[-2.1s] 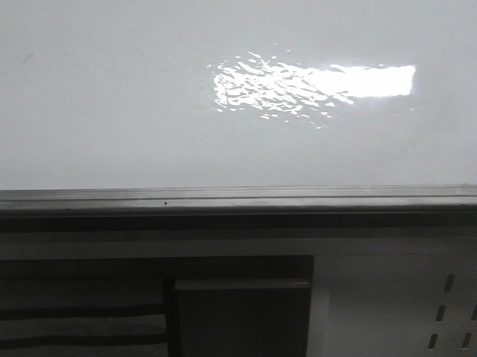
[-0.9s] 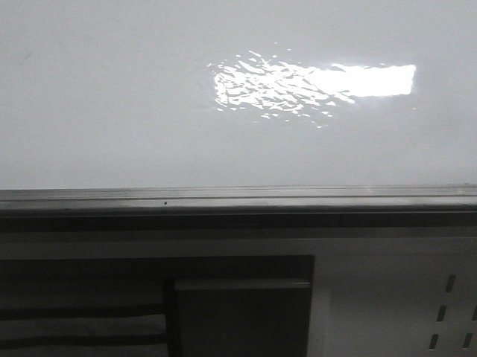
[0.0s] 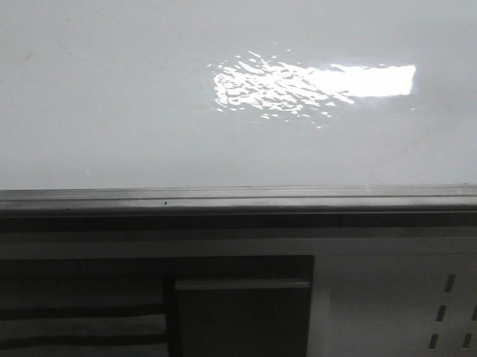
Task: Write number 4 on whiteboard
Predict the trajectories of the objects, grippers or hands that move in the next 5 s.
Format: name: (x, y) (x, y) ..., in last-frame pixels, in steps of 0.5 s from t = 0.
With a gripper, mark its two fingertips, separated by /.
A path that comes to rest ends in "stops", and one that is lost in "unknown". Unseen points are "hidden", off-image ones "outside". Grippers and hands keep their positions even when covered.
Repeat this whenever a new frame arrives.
tape-wrapped black marker: hidden hidden hidden hidden hidden hidden hidden (95, 18) (143, 19) (154, 16) (191, 13)
robot's left gripper: outside outside outside outside outside outside outside (77, 24)/(78, 26) (129, 15)/(126, 19) (134, 10)/(131, 14) (137, 7)/(134, 12)

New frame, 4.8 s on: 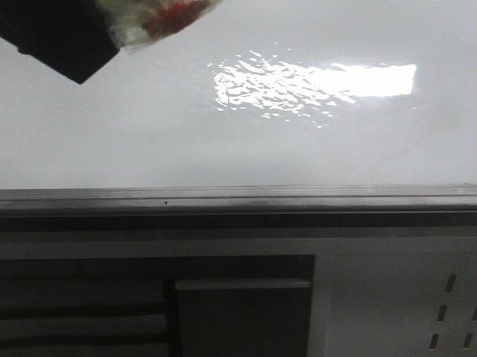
tape-wrapped black marker: (158, 15) (240, 11) (322, 7) (375, 7) (315, 18) (282, 30) (307, 48) (291, 25) (283, 94) hidden hidden
robot's left gripper: (136, 7)/(134, 12) outside outside outside outside outside outside outside outside outside outside
robot's right gripper: outside outside outside outside outside outside/(304, 3) (288, 73)/(296, 74) outside (303, 76)/(310, 78) outside outside

